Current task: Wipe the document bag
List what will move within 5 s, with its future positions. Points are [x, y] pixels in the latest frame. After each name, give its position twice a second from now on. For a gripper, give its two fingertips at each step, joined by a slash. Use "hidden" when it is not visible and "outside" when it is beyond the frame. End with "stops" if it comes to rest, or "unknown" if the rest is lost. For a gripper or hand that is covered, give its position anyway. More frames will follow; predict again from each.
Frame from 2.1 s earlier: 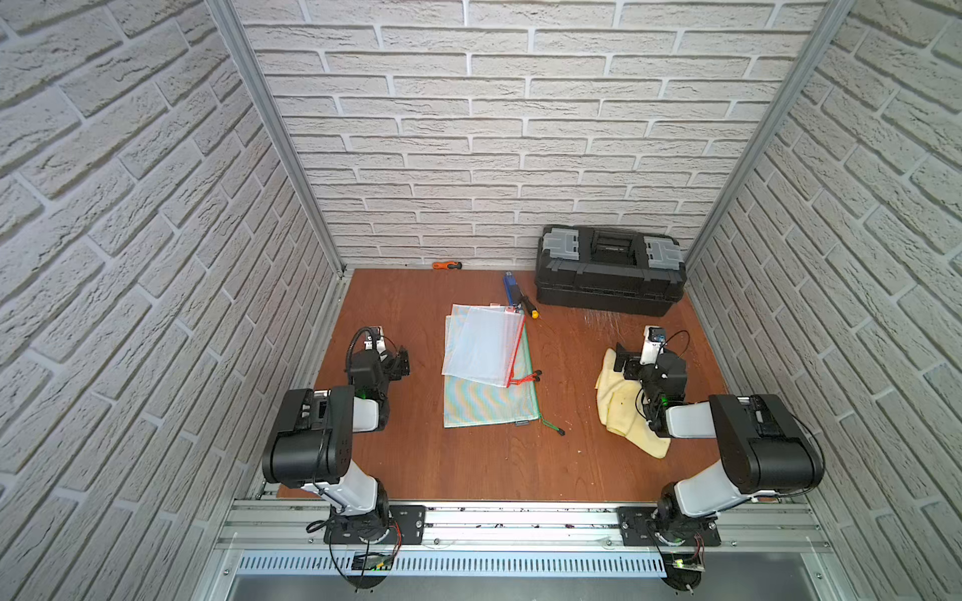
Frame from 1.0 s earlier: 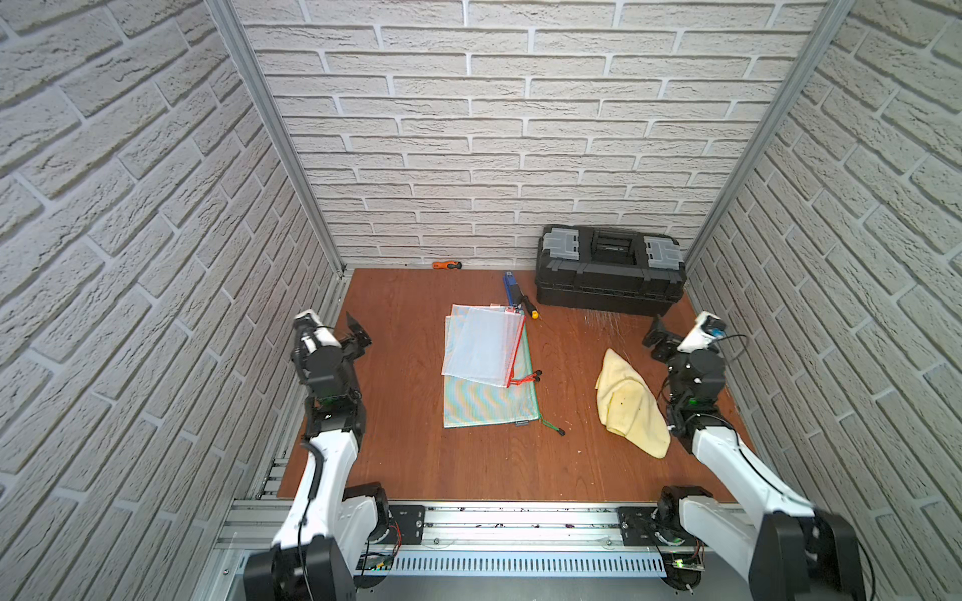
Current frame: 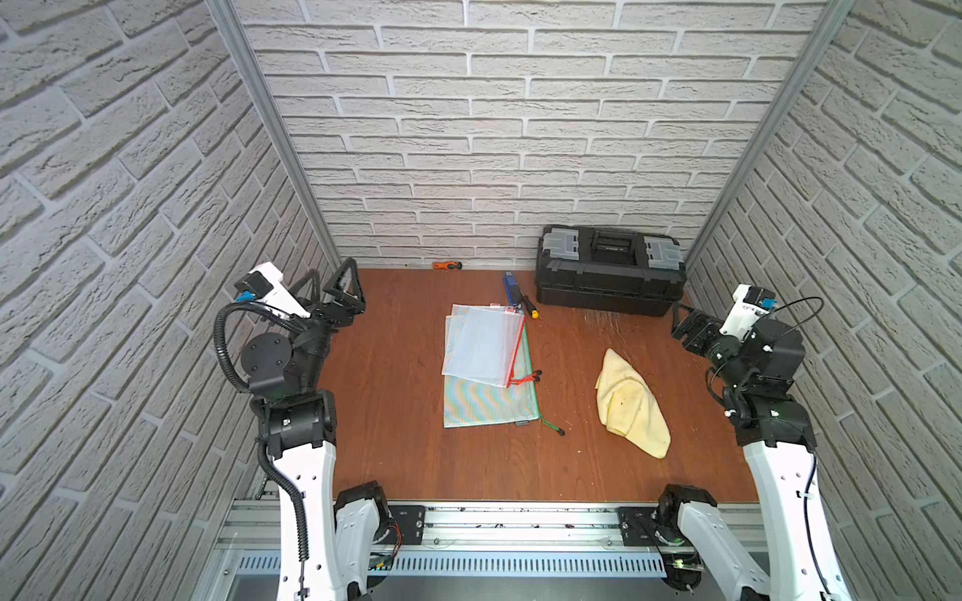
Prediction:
clear document bag with red zipper: [483, 347] [483, 347] [483, 347] [483, 347] [483, 347] [483, 347] [483, 347] [487, 349] [493, 353] [498, 357] [501, 358]
robot's left gripper: [318, 271]/[352, 261] [413, 300]/[449, 300] [435, 325]/[469, 326] [440, 330]/[472, 329] [451, 340]/[475, 338] [451, 314]/[466, 311] [459, 330]/[473, 327] [468, 330]/[479, 330] [474, 336]/[483, 336] [480, 342]/[481, 342] [497, 340]/[498, 340]
robot's right gripper: [676, 304]/[708, 318] [631, 365]/[657, 378] [621, 390]/[649, 403] [620, 384]/[642, 393] [629, 392]/[630, 392] [631, 387]/[633, 388] stops

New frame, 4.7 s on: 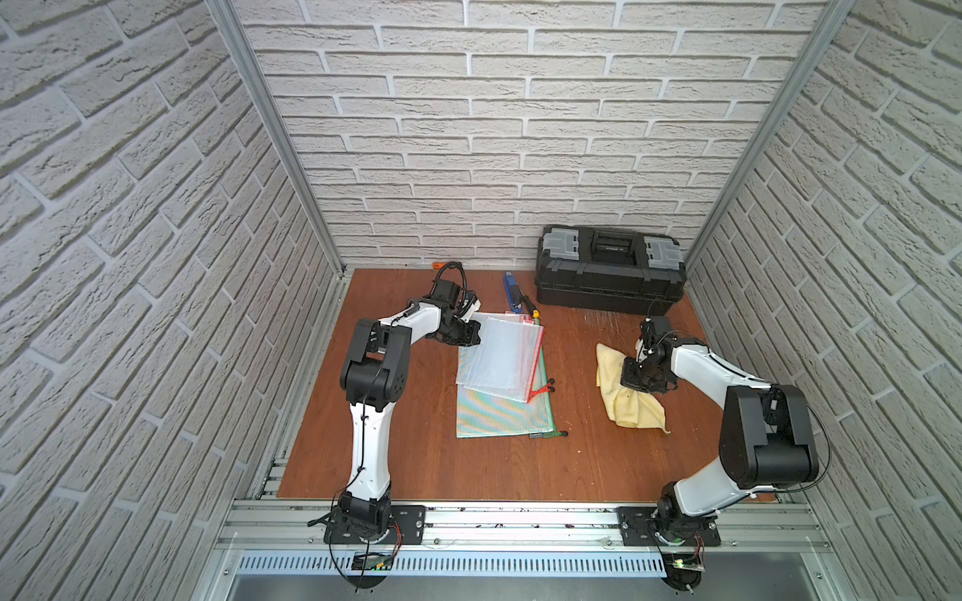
clear document bag with red zipper: [501, 358] [501, 358] [501, 358] [501, 358] [501, 358] [501, 360] [500, 361] [499, 361] [498, 361] [471, 360] [449, 359]
clear document bag with red zipper: [498, 353] [498, 353] [498, 353] [498, 353] [498, 353] [498, 353] [497, 353] [496, 352] [495, 352] [469, 350] [449, 349]
mesh document bag with green zipper: [504, 380] [504, 380] [504, 380] [504, 380] [504, 380] [504, 380] [502, 380] [501, 379] [499, 379] [467, 374] [442, 370]
robot's left gripper: [481, 342]/[482, 342] [515, 349]/[516, 349] [536, 345]/[553, 352] [539, 366]/[556, 373] [532, 363]/[541, 366] [521, 365]/[539, 372] [531, 370]/[549, 377] [537, 366]/[555, 373] [526, 369]/[540, 374] [477, 375]/[490, 379] [466, 361]/[485, 368]

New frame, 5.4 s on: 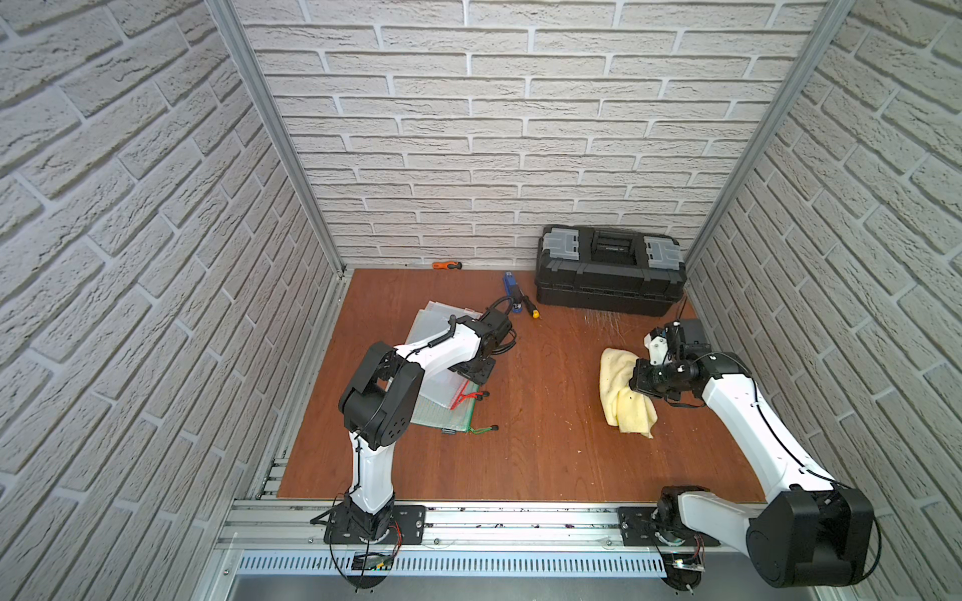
yellow cloth: [625, 392] [625, 393] [625, 394] [628, 390] [642, 374] [649, 368] [649, 373] [630, 394] [610, 415] [594, 427] [583, 424]
clear document bag with red zipper: [448, 359] [447, 358] [447, 358] [483, 349] [530, 363] [572, 371] [619, 362] [601, 382] [583, 403] [571, 414] [567, 414]
robot's left gripper: [458, 369]/[476, 378] [458, 373]/[474, 381] [467, 377]/[469, 378] [479, 370]/[479, 371] [578, 354]/[580, 355] [537, 406]/[538, 406] [611, 372]/[611, 372] [560, 410]/[561, 410] [512, 413]/[535, 413] [539, 412]/[547, 412] [539, 388]/[540, 388]
robot's right gripper: [631, 384]/[632, 384] [631, 384]/[632, 384] [631, 384]/[632, 384] [631, 385]/[632, 385] [653, 358]/[655, 358] [651, 370]/[652, 370] [659, 366]/[661, 366] [641, 364]/[643, 365] [606, 397]/[607, 397] [592, 419]/[593, 420] [584, 420]/[585, 420]

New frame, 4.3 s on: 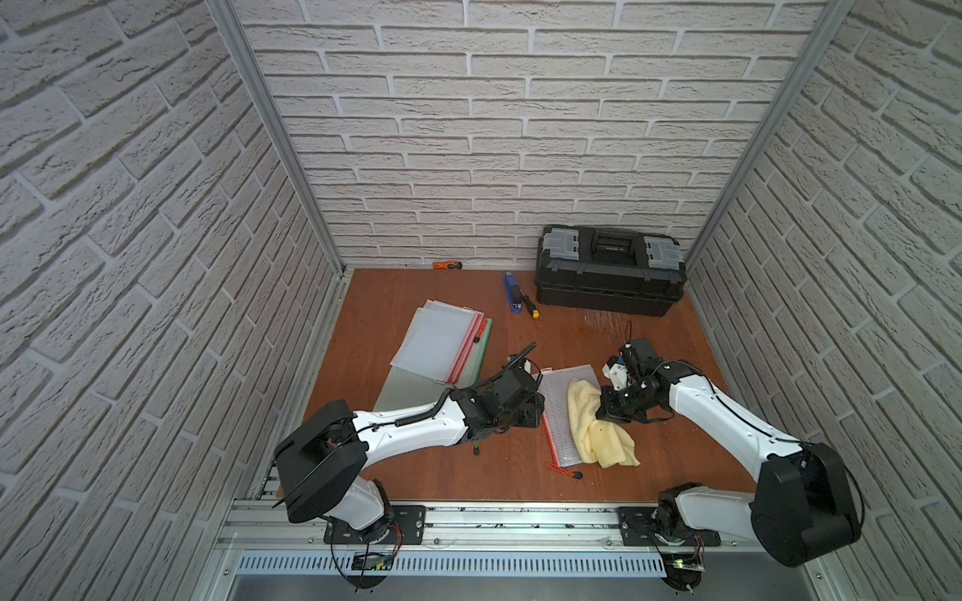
yellow cloth: [598, 428] [587, 425] [576, 422] [565, 419] [575, 420] [582, 415] [564, 403] [566, 403] [575, 406] [569, 405] [561, 403]
clear document bag with red zipper: [573, 415] [569, 414] [565, 414] [561, 413] [560, 404] [558, 400] [558, 404] [569, 410] [578, 413] stops
robot's left gripper: [530, 407]/[543, 408] [535, 394]/[536, 394] [541, 390]/[542, 389] [527, 396]/[528, 396] [524, 394]/[525, 394] [521, 397]/[522, 397] [512, 400]/[513, 400] [509, 395]/[510, 395] [523, 402]/[524, 402] stops
robot's right gripper: [598, 416]/[599, 417] [587, 417]/[588, 417] [577, 416]/[578, 416] [556, 411]/[558, 411] [543, 418]/[544, 418] [590, 416]/[591, 416] [553, 377]/[554, 378] [574, 402]/[575, 403] [576, 402]/[577, 403] [575, 401]/[576, 402] [544, 391]/[545, 392]

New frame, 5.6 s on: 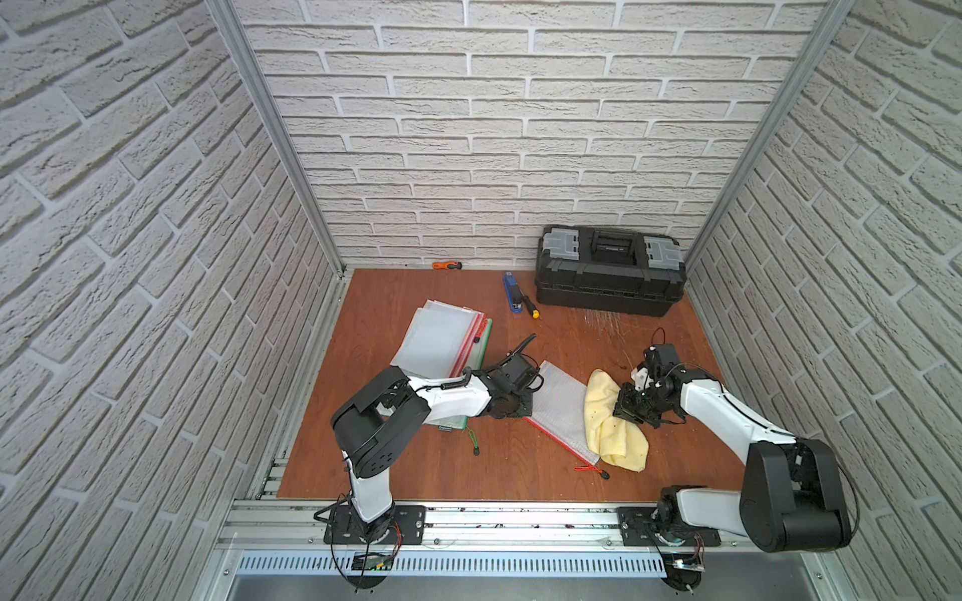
yellow cloth: [613, 425] [569, 414] [581, 413] [607, 414] [603, 419] [603, 424] [603, 428] [603, 429] [604, 422] [609, 394] [611, 410]
clear document bag with red zipper: [571, 412] [575, 413] [565, 412] [553, 410] [547, 413] [547, 408] [555, 407] [556, 407] [547, 404] [501, 381] [498, 368]
robot's left gripper: [521, 407]/[522, 407] [521, 407]/[522, 407] [520, 407]/[521, 407] [494, 404]/[501, 404] [495, 438]/[527, 433] [531, 434]/[553, 427] [543, 433]/[561, 426] [550, 434]/[553, 433] [543, 432]/[544, 432] [489, 390]/[490, 389] [487, 381]/[488, 382]
robot's right gripper: [614, 414]/[615, 415] [547, 408]/[548, 409] [598, 408]/[599, 408] [615, 401]/[616, 402] [598, 412]/[599, 412] [596, 418]/[597, 419] [595, 421]/[596, 421] [594, 421]/[595, 421] [597, 419]/[598, 420] [613, 383]/[614, 383] [614, 395]/[615, 395]

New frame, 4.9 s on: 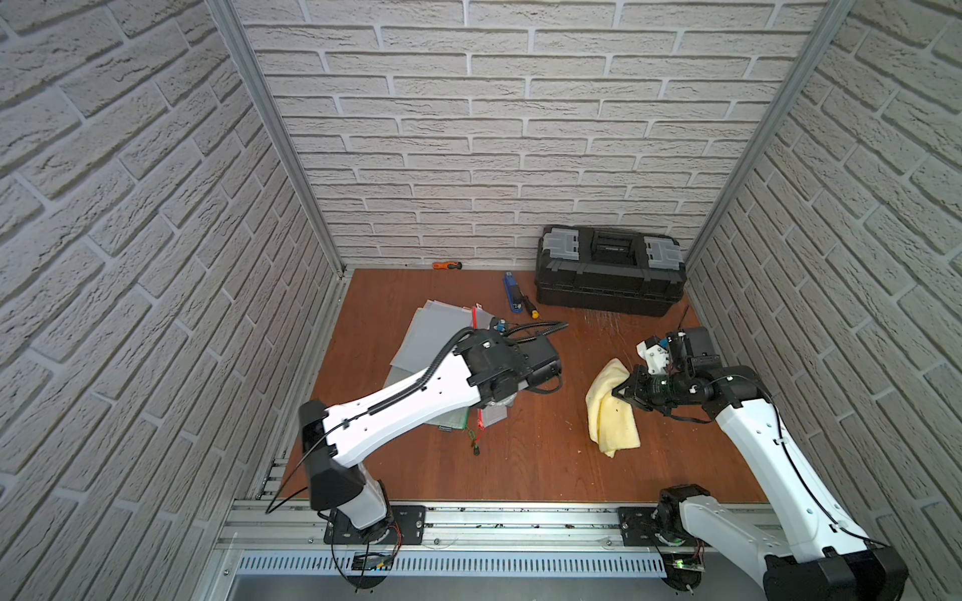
yellow cloth: [610, 409] [614, 415] [602, 418] [565, 410] [549, 394] [571, 386] [594, 379] [564, 386] [534, 395] [547, 403] [549, 404]
clear document bag with red zipper: [491, 368] [523, 377] [537, 381] [528, 368] [529, 374] [530, 384] [530, 394] stops
robot's left gripper: [480, 382]/[481, 382] [519, 380]/[520, 380] [527, 380]/[528, 381] [532, 376]/[533, 376] [545, 390]/[546, 390] [555, 418]/[556, 418] [550, 419]/[580, 435] [519, 384]/[525, 385] [491, 403]/[492, 403] [494, 407]/[495, 407] [501, 407]/[502, 407]
robot's right gripper: [614, 393]/[615, 394] [618, 397]/[619, 398] [616, 410]/[617, 410] [547, 387]/[548, 387] [523, 374]/[524, 374] [604, 363]/[605, 364] [620, 361]/[621, 361] [558, 361]/[559, 361] [530, 379]/[531, 380] [553, 394]/[554, 394] [547, 395]/[548, 395]

